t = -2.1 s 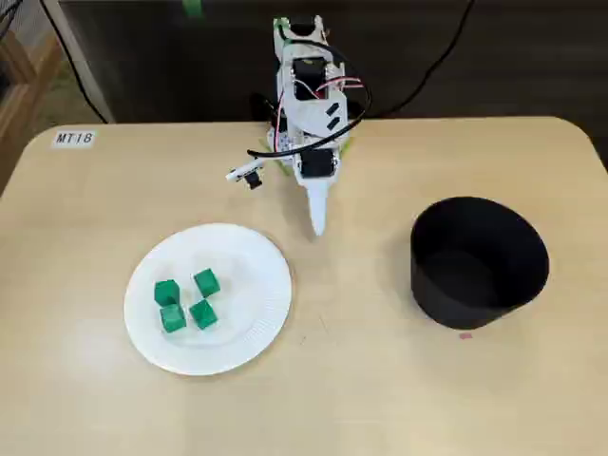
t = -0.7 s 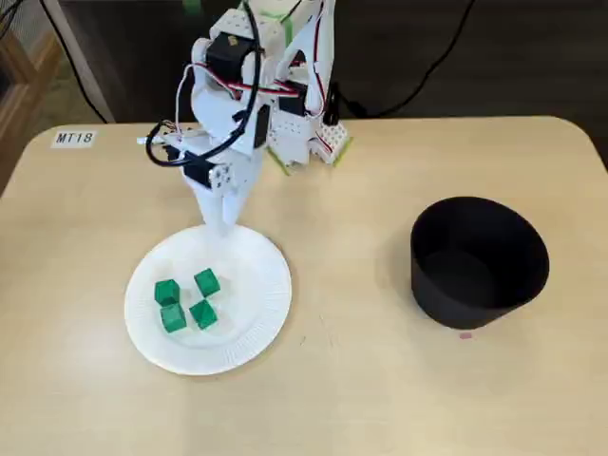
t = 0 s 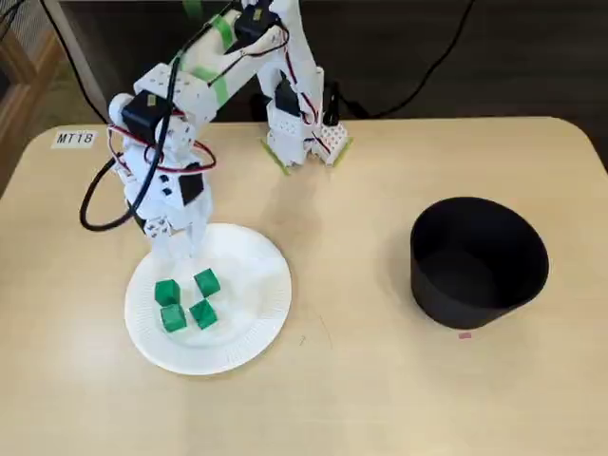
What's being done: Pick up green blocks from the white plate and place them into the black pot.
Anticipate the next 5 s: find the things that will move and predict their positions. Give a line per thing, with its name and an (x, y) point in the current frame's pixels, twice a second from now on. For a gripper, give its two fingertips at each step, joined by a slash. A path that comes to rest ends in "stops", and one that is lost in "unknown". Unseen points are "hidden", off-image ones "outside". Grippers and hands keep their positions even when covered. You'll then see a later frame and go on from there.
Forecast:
green block: (167, 293) (167, 293) (167, 293) (167, 294) (187, 298) (367, 281) (478, 212) (474, 230) (476, 275) stops
gripper: (188, 254)/(172, 262) (184, 258)/(151, 274) (183, 265)/(150, 281) (184, 286)/(169, 292) (141, 300)/(123, 307) (417, 288)/(428, 295) (470, 216)/(487, 221) (468, 226)/(483, 232) (475, 230)/(523, 243) (308, 246)/(308, 246) (206, 240)/(206, 240)

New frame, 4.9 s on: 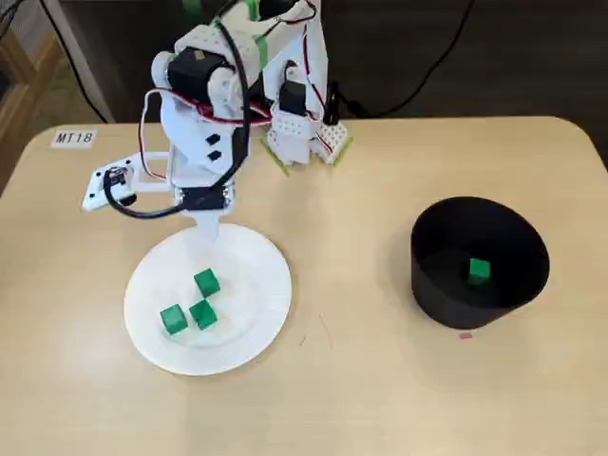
green block: (174, 319) (174, 319) (174, 319) (174, 319) (173, 319) (161, 316) (246, 267) (407, 213) (444, 259) (475, 290) (484, 291)
gripper: (211, 239)/(211, 239) (179, 253)/(179, 253) (171, 272)/(175, 303) (170, 290)/(176, 326) (170, 301)/(176, 336) (173, 307)/(175, 320) (170, 280)/(169, 291) (473, 177)/(487, 173) (467, 232)/(480, 233) (466, 229)/(490, 230) (315, 239)/(315, 239)

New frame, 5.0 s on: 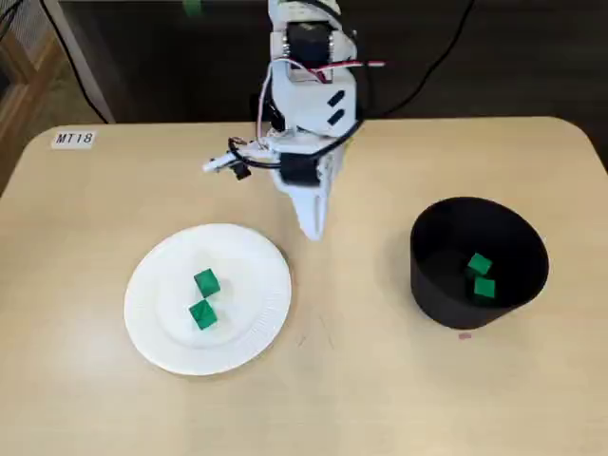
green block: (203, 314) (203, 314) (203, 314) (203, 315) (202, 316) (210, 317) (260, 303) (372, 269) (484, 235) (490, 233) (470, 243)
gripper: (315, 239)/(315, 239) (257, 230)/(257, 230) (251, 233)/(211, 266) (241, 263)/(199, 297) (232, 276)/(194, 305) (228, 292)/(199, 315) (225, 304)/(213, 313) (182, 311)/(169, 322) (467, 234)/(486, 235) (518, 225)/(539, 229) (457, 233)/(473, 241)

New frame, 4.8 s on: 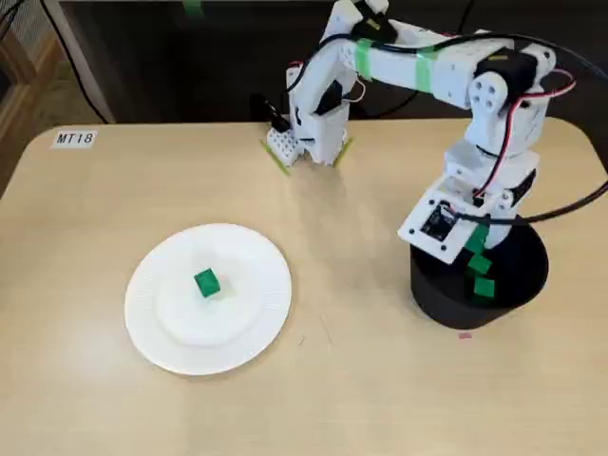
green block: (477, 237) (461, 253) (447, 267) stops
green block: (207, 282) (207, 282) (207, 282) (207, 282) (207, 282) (208, 283) (209, 283) (210, 284) (285, 268) (408, 241) (472, 234)
gripper: (469, 234)/(485, 241) (462, 225)/(514, 245) (420, 214)/(421, 215) (251, 212)/(251, 212) (232, 236)/(232, 236) (228, 240)/(203, 267) (224, 255)/(190, 289) (218, 276)/(207, 286) (198, 256)/(186, 261) (485, 224)/(498, 218) (478, 235)/(490, 231)

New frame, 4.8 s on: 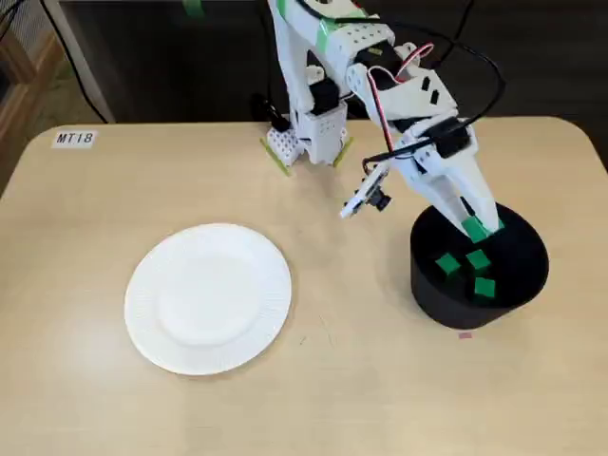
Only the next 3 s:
green block: (482, 225) (457, 247) (433, 269) (428, 274) stops
gripper: (483, 235)/(495, 230) (473, 230)/(514, 216) (375, 199)/(375, 199) (311, 215)/(311, 215) (310, 229)/(310, 229) stops

